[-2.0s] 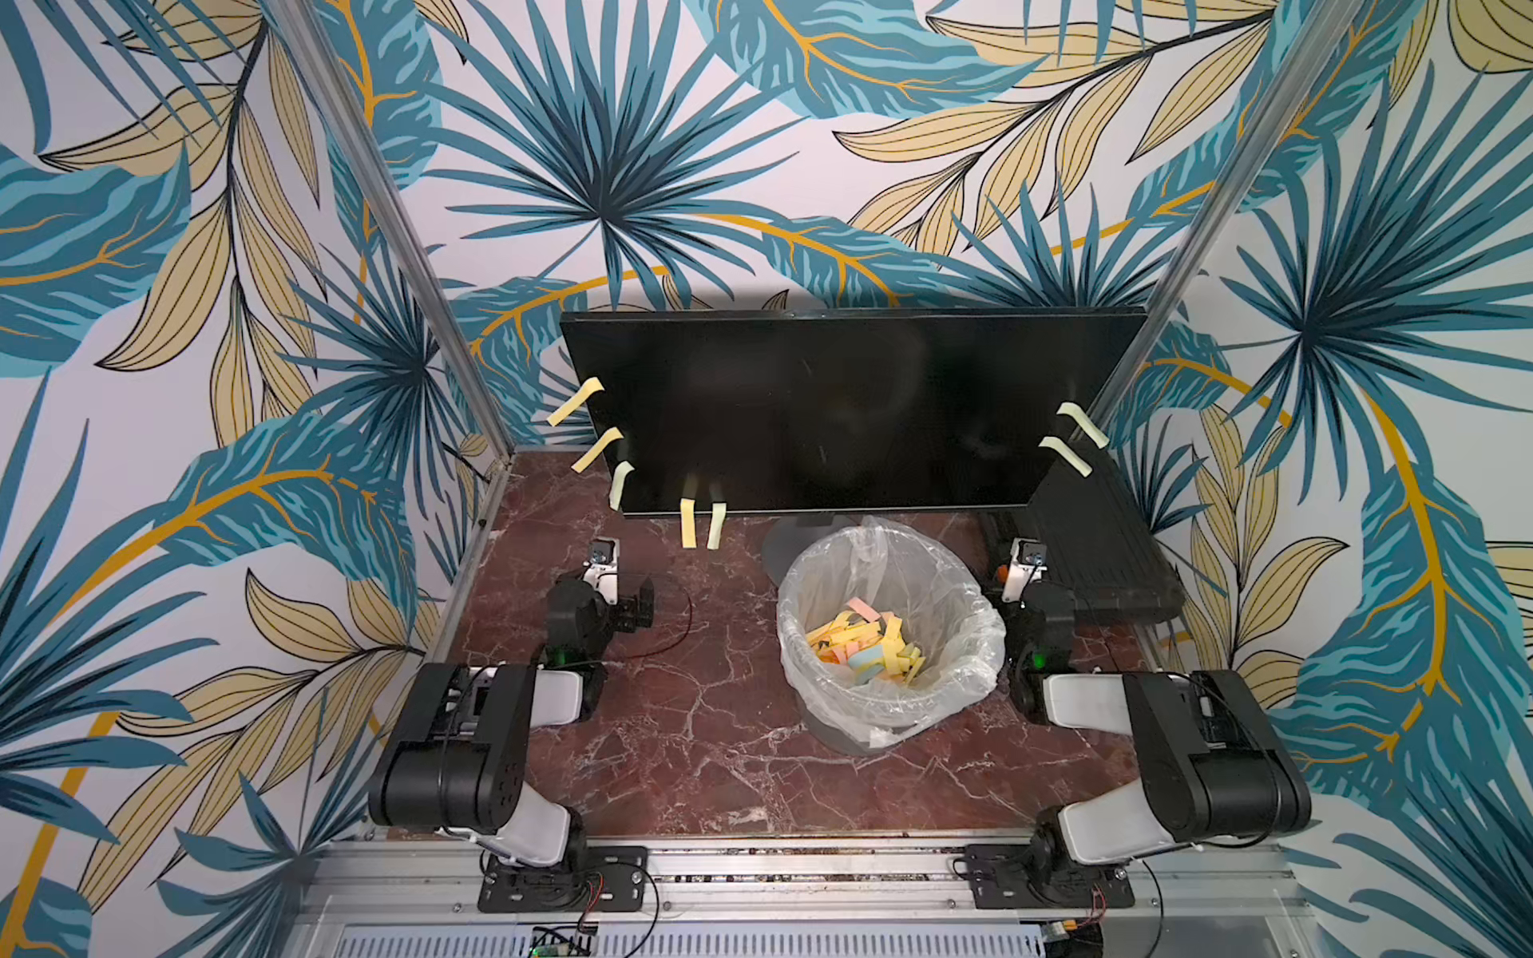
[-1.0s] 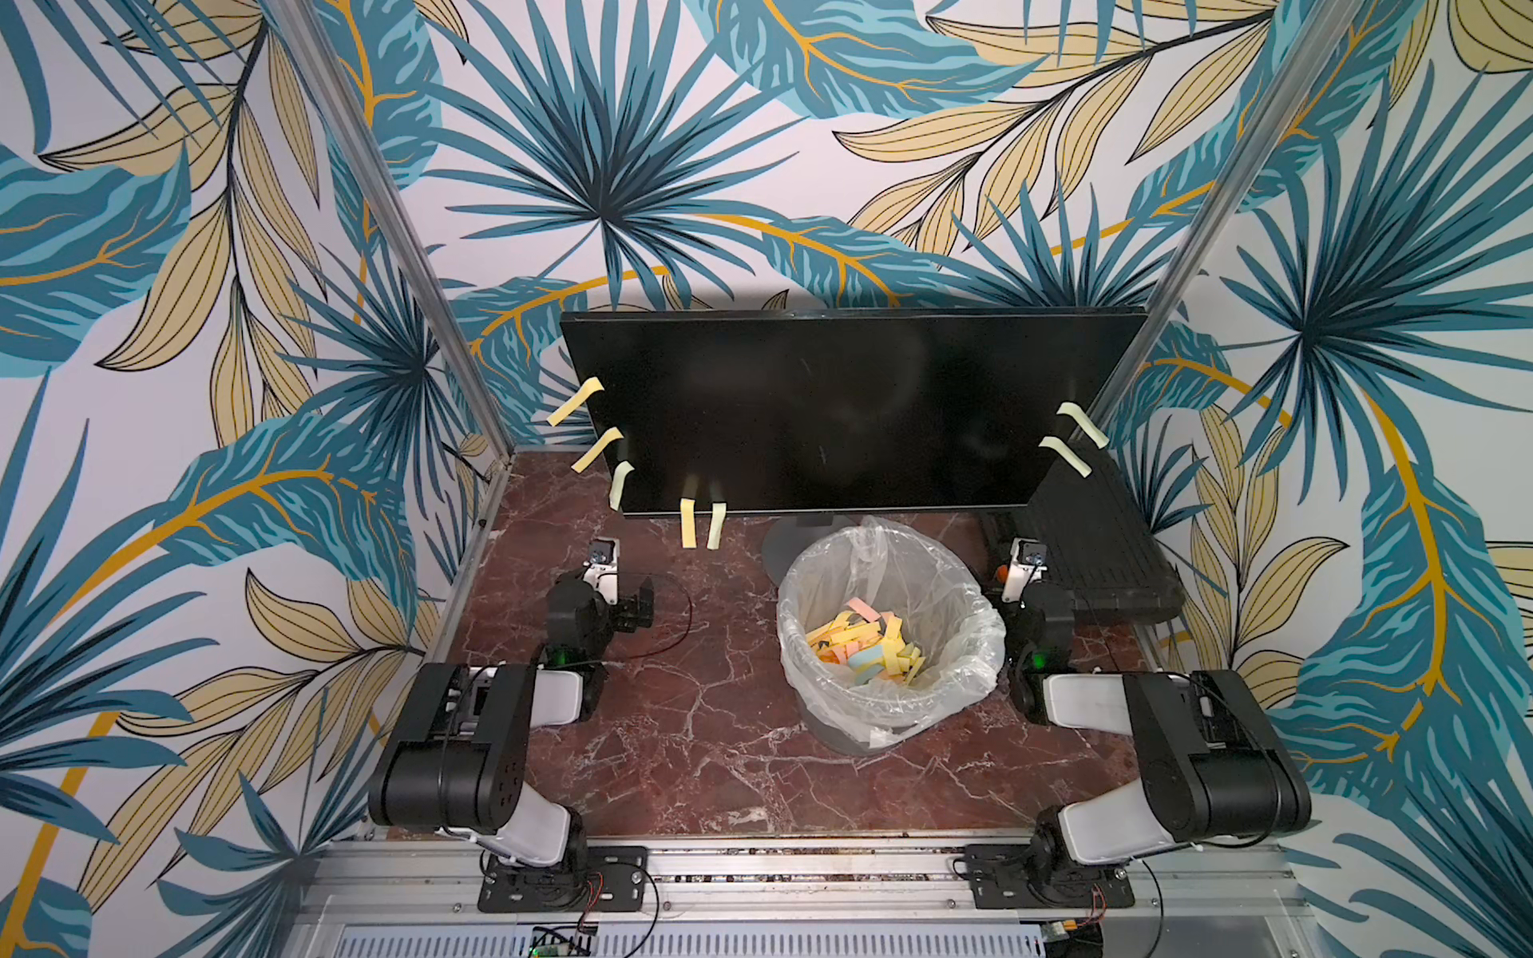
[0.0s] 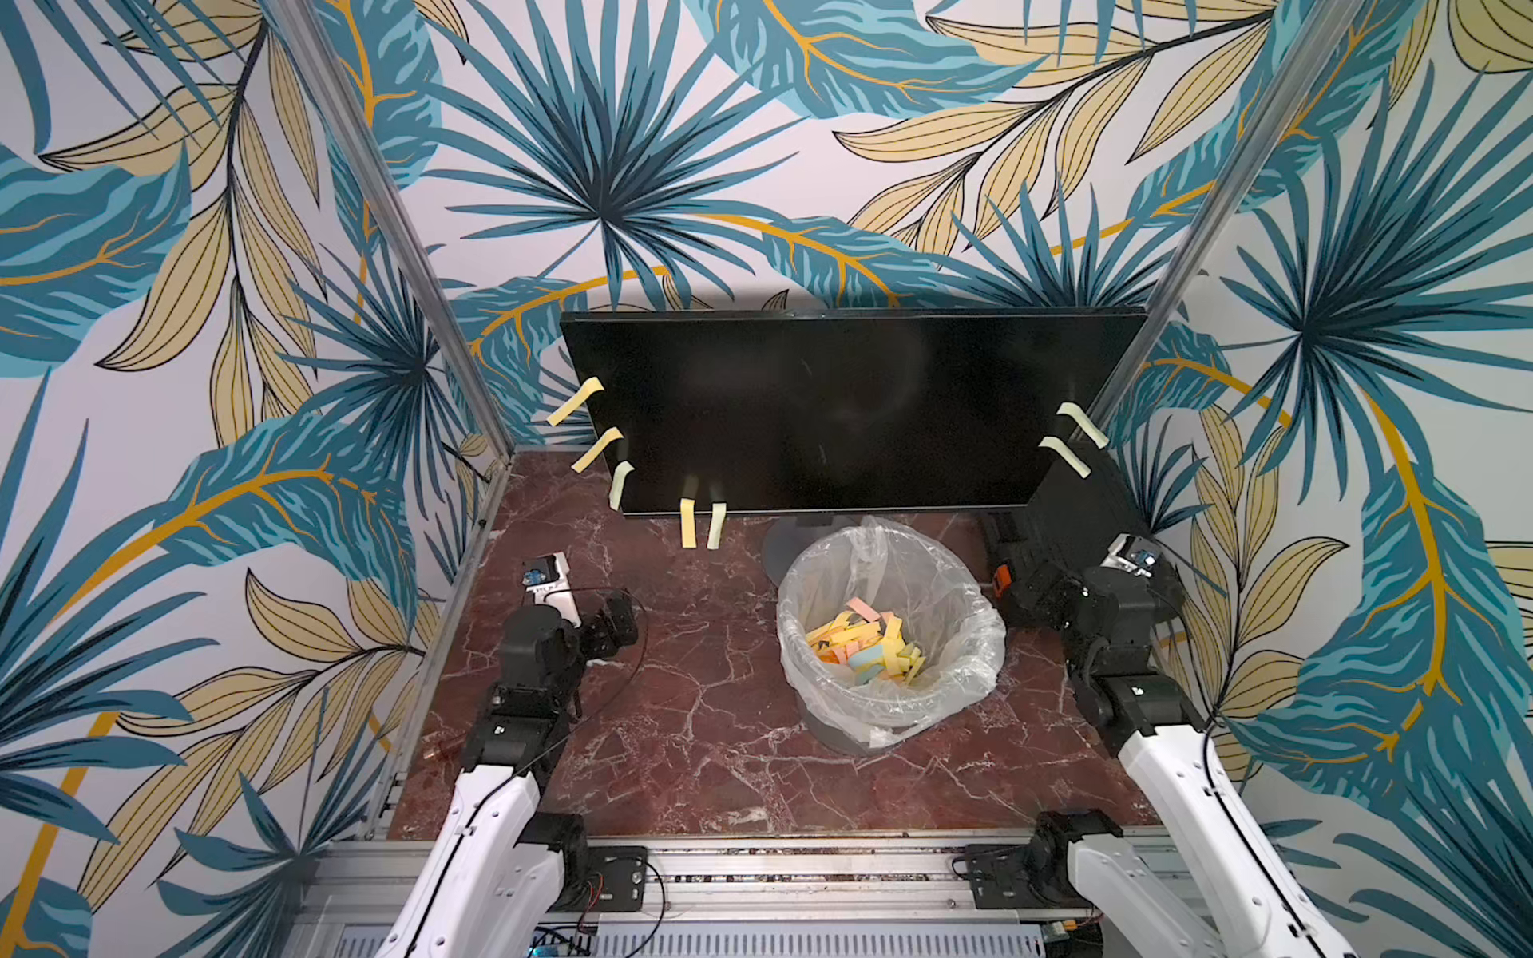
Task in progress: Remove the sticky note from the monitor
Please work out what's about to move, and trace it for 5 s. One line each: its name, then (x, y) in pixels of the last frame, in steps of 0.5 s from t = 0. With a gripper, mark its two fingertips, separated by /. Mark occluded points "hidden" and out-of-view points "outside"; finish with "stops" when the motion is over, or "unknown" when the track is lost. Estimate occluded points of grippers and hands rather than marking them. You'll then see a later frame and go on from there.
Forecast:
robot's left gripper: (564, 600)/(628, 588) (579, 620)/(632, 596) (590, 572)/(635, 552) (597, 512)/(646, 499) (603, 505)/(642, 494) (602, 501)/(632, 492) (603, 498)/(624, 490) (608, 497)/(622, 492) stops
robot's right gripper: (1044, 563)/(1107, 598) (1026, 549)/(1081, 578) (963, 526)/(1000, 545) (807, 507)/(847, 511) (746, 515)/(788, 515) (726, 524)/(768, 521) stops

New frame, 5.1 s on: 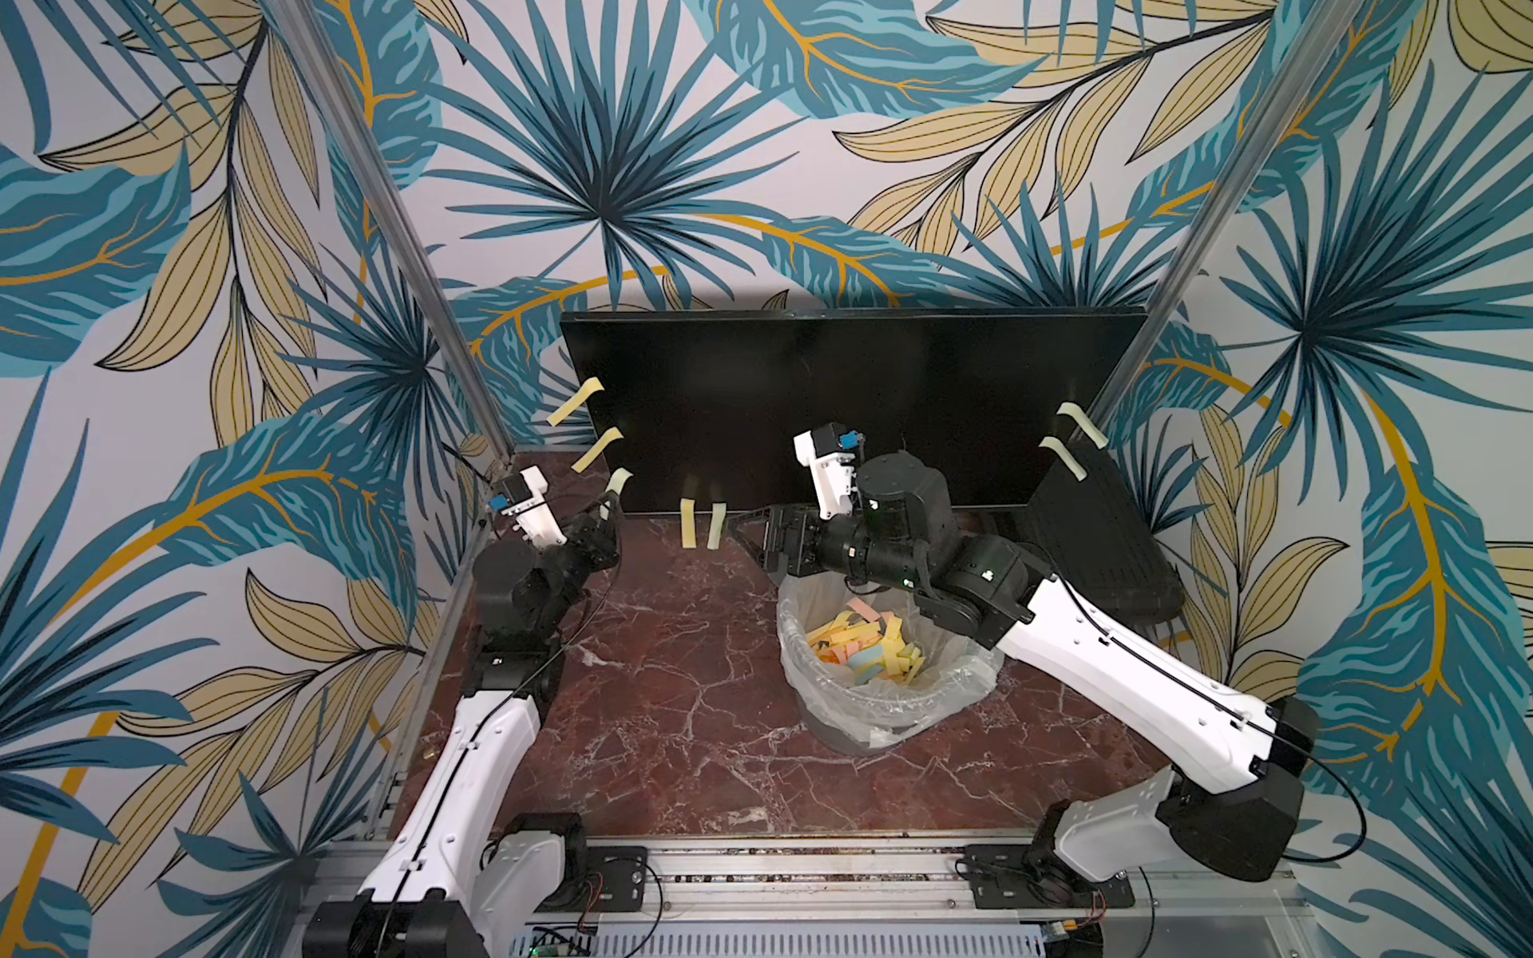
pale green sticky note: (613, 491) (660, 534) (755, 565) (846, 565) hidden (867, 671) stops
robot's left gripper: (611, 495)/(613, 494) (654, 543)/(657, 543) (753, 569)/(756, 570) (860, 567)/(863, 569) (869, 585)/(892, 600) (830, 546)/(898, 590) (709, 519)/(788, 548) (585, 543)/(664, 541) (556, 560)/(625, 543) (548, 522)/(610, 509) (559, 480)/(607, 476)
robot's right gripper: (729, 524)/(773, 520) (758, 528)/(806, 522) (829, 540)/(882, 533) (909, 563)/(962, 565) (930, 568)/(985, 576) (908, 567)/(964, 574) (885, 544)/(941, 550) (800, 524)/(853, 522) (730, 525)/(778, 521) (690, 544)/(737, 538) (687, 544)/(734, 538)

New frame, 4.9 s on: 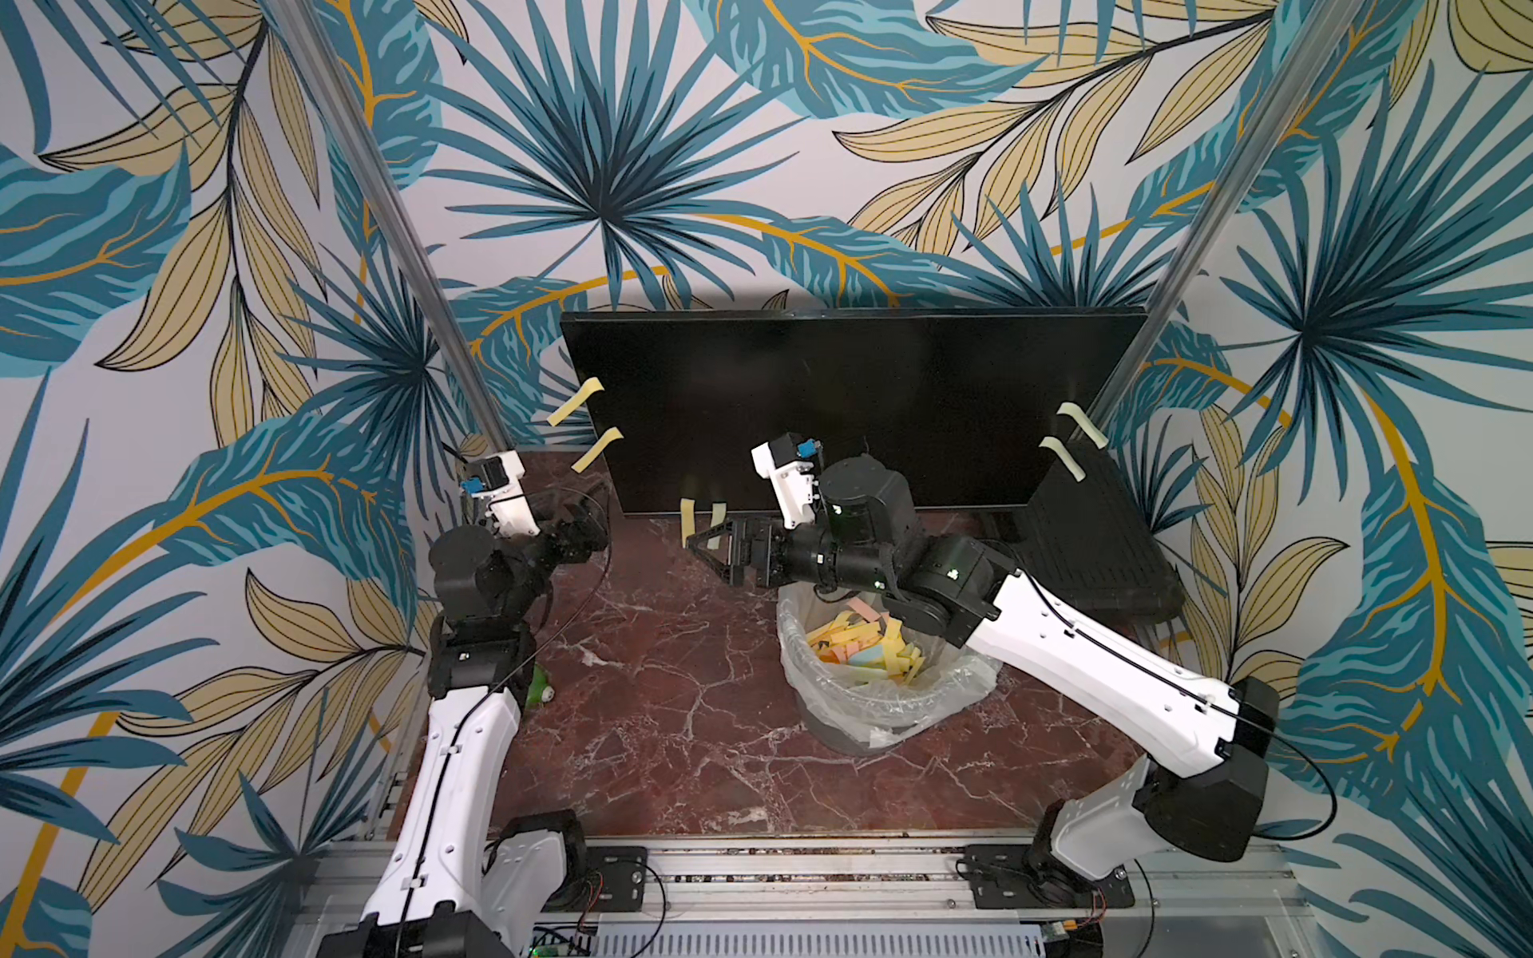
yellow sticky note: (596, 448) (596, 448) (598, 448) (601, 449) (602, 460) (606, 498) (702, 558) (803, 554) (864, 566) (881, 644) (881, 644)
robot's left gripper: (556, 488)/(605, 482) (573, 472)/(609, 470) (579, 460)/(604, 459) (592, 454)/(597, 454) (595, 466)/(597, 466) (599, 510)/(601, 510) (694, 565)/(696, 566) (799, 558)/(801, 558) (855, 568)/(862, 570) (831, 543)/(899, 558) (748, 497)/(823, 503)
robot's right gripper: (689, 543)/(735, 538) (684, 547)/(731, 542) (684, 547)/(731, 542) (684, 547)/(731, 542) (688, 544)/(736, 539) (698, 543)/(746, 538) (741, 551)/(796, 545) (835, 552)/(897, 553) (906, 516)/(965, 532) (891, 502)/(946, 522) (853, 484)/(903, 504)

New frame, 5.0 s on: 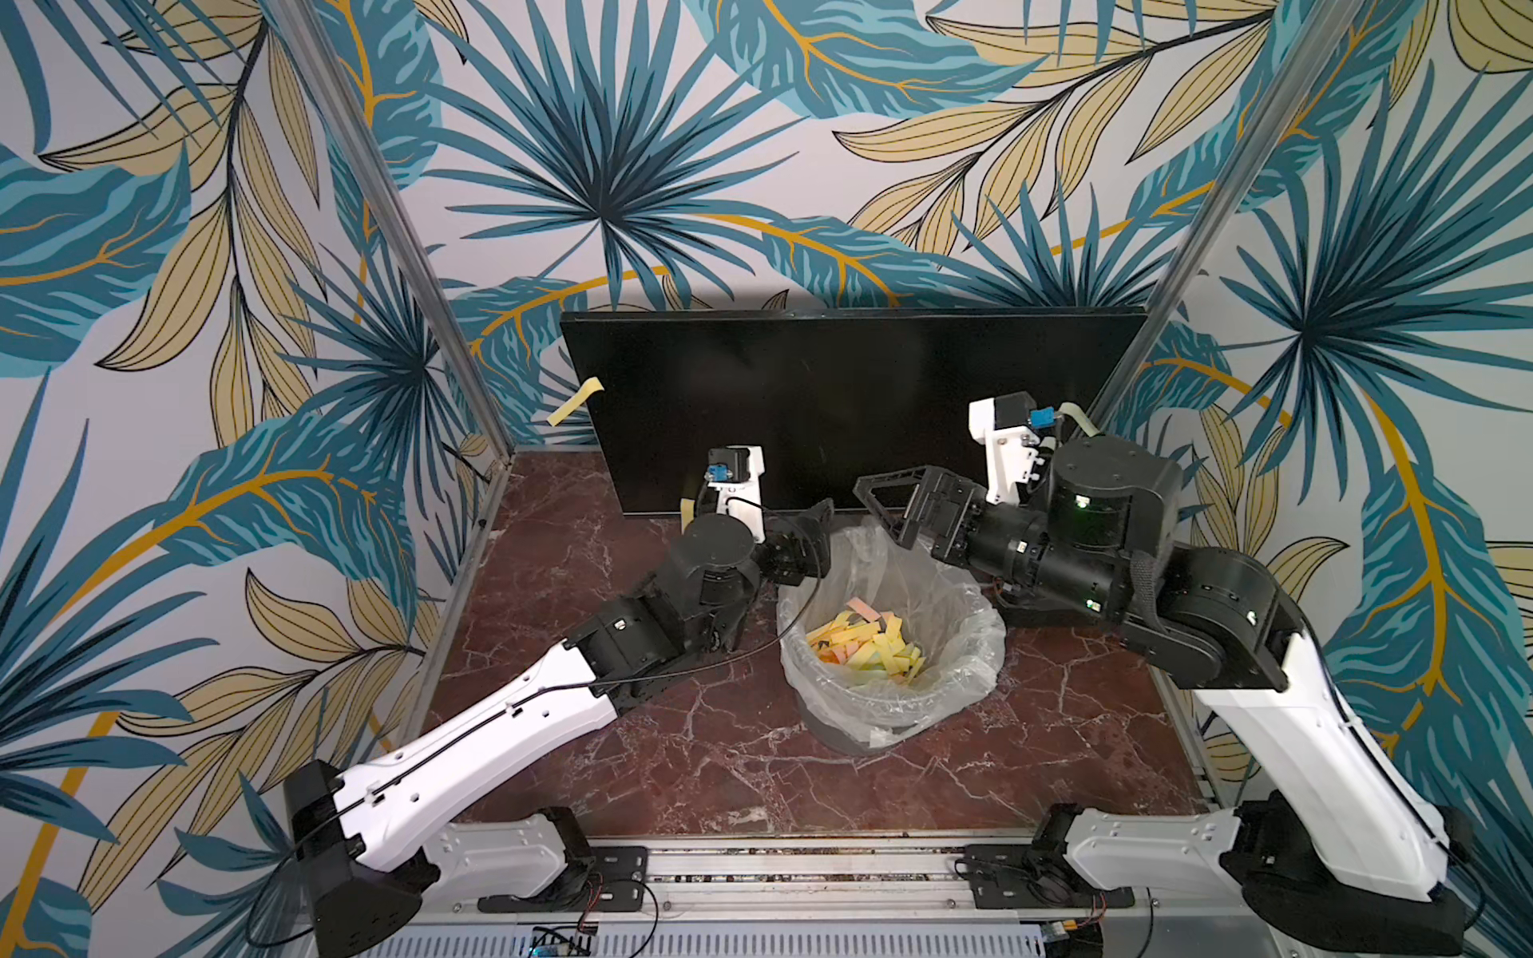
yellow sticky note: (575, 400) (575, 400) (575, 400) (575, 400) (575, 400) (575, 400) (576, 403) (581, 413) (586, 428) (648, 482) (802, 541)
robot's left gripper: (757, 500)/(832, 506) (636, 503)/(713, 499) (570, 518)/(646, 513) (548, 489)/(615, 485) (539, 437)/(600, 438) (553, 415)/(593, 417) (559, 403)/(585, 405) (574, 405)/(576, 405) (576, 433)/(579, 433) (638, 491)/(641, 491) (800, 542)/(803, 543)
robot's right gripper: (859, 485)/(909, 506) (772, 467)/(820, 488) (713, 475)/(759, 490) (675, 491)/(721, 498) (656, 508)/(704, 512) (655, 508)/(704, 511) (656, 511)/(706, 514) (659, 515)/(710, 519) (681, 519)/(734, 521) (765, 542)/(823, 541) (884, 553)/(941, 559)

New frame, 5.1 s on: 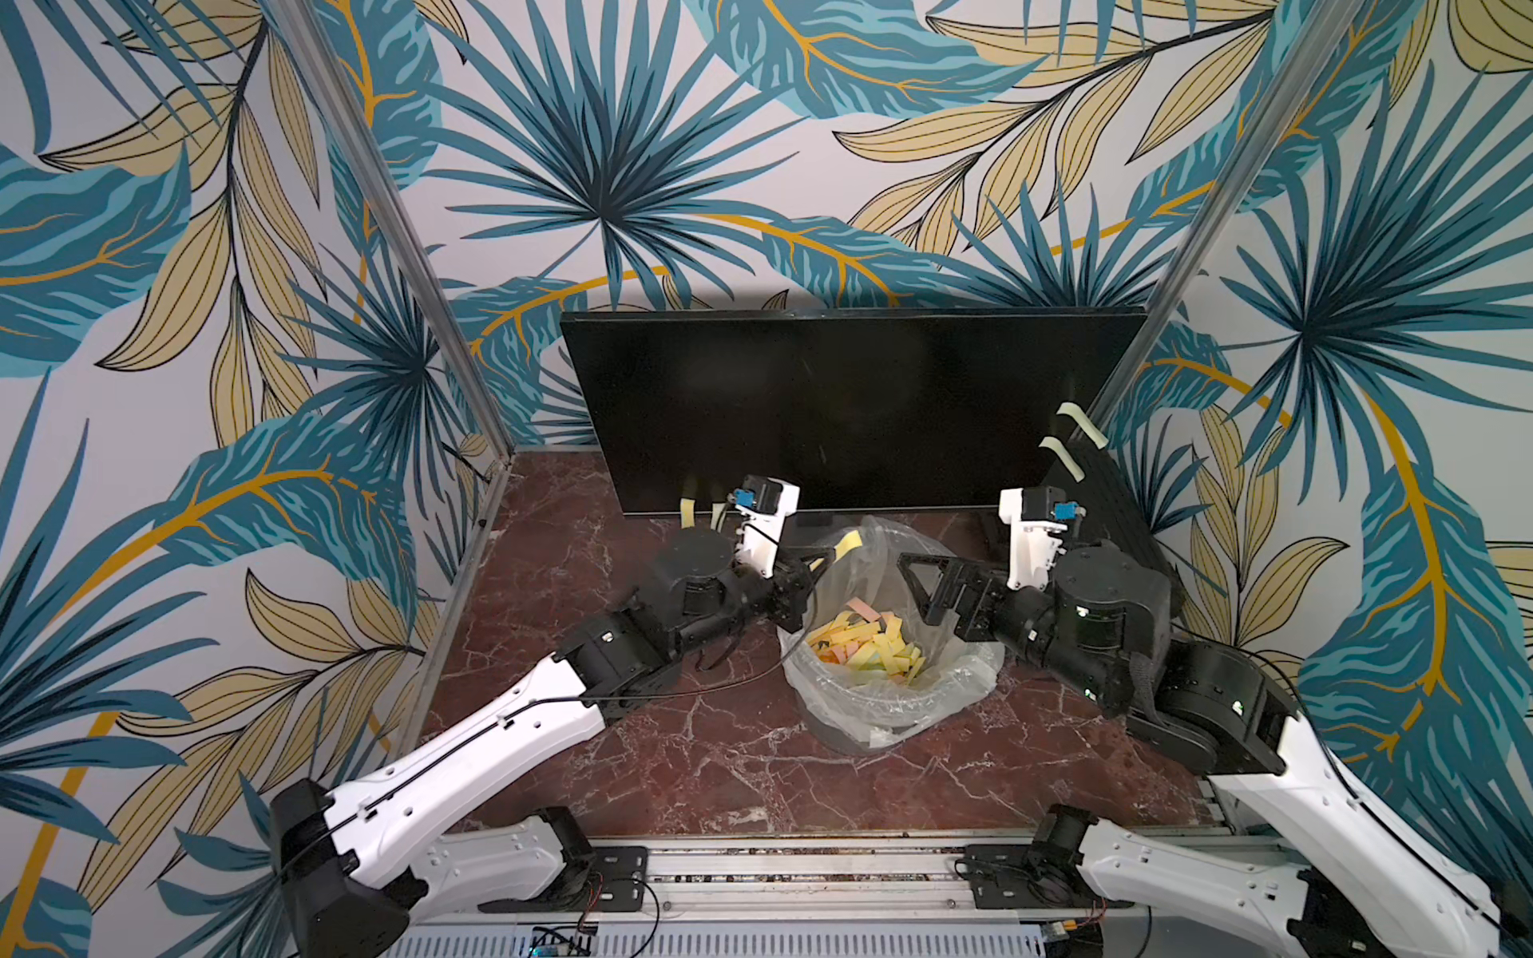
yellow sticky note: (836, 553) (884, 563) (875, 641) stops
robot's left gripper: (830, 552)/(833, 554) (874, 562)/(882, 566) (835, 531)/(888, 559) (720, 521)/(792, 541) (638, 571)/(695, 563) (638, 574)/(673, 556) (666, 543)/(691, 529) (678, 542)/(695, 531) (683, 528)/(696, 520) stops
robot's right gripper: (901, 559)/(958, 565) (927, 578)/(983, 585) (910, 582)/(969, 588) (884, 566)/(944, 569) (828, 557)/(885, 556) (776, 553)/(828, 552) (748, 551)/(796, 550) (746, 552)/(795, 551) (748, 550)/(797, 549) (753, 548)/(802, 547) (761, 550)/(811, 549)

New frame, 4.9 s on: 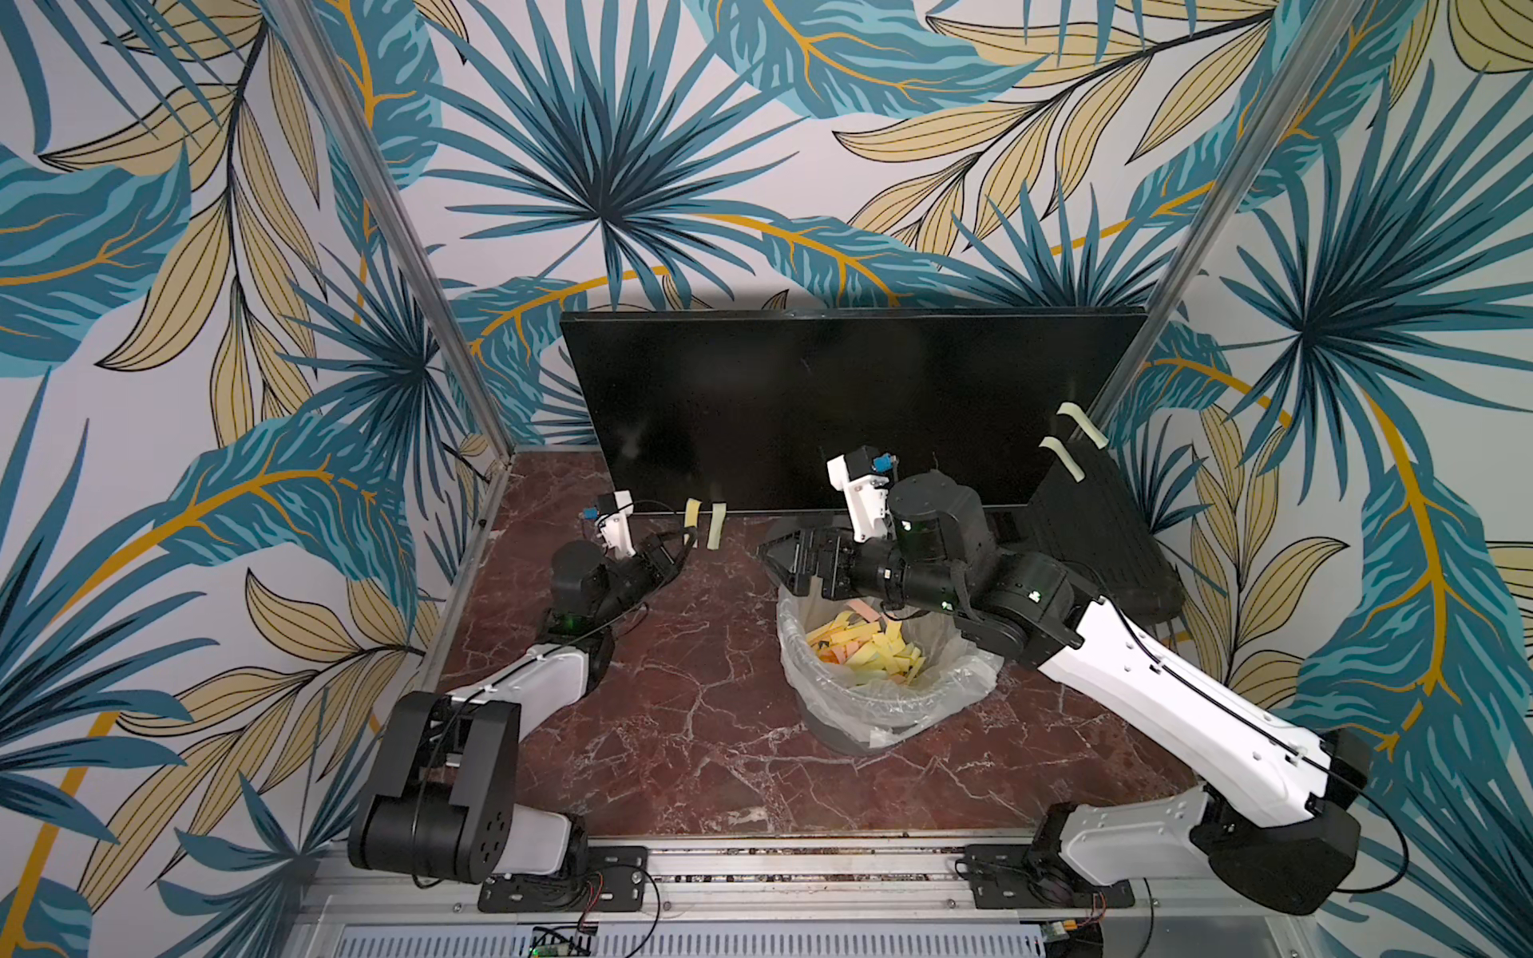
yellow sticky note: (690, 522) (683, 546) (732, 562) (847, 580) (884, 621) (884, 642) stops
robot's left gripper: (693, 531)/(694, 531) (687, 560)/(688, 559) (727, 583)/(729, 583) (855, 582)/(858, 583) (855, 572)/(887, 589) (802, 529)/(871, 564) (683, 530)/(752, 542) (658, 570)/(713, 565) (663, 573)/(699, 557) (693, 559)/(722, 544) (707, 547)/(729, 535)
robot's right gripper: (759, 550)/(810, 549) (772, 560)/(824, 558) (818, 571)/(870, 568) (890, 592)/(944, 592) (928, 601)/(985, 606) (908, 597)/(968, 601) (874, 582)/(933, 583) (833, 567)/(887, 566) (779, 556)/(831, 554) (745, 556)/(796, 553) (741, 555)/(792, 553)

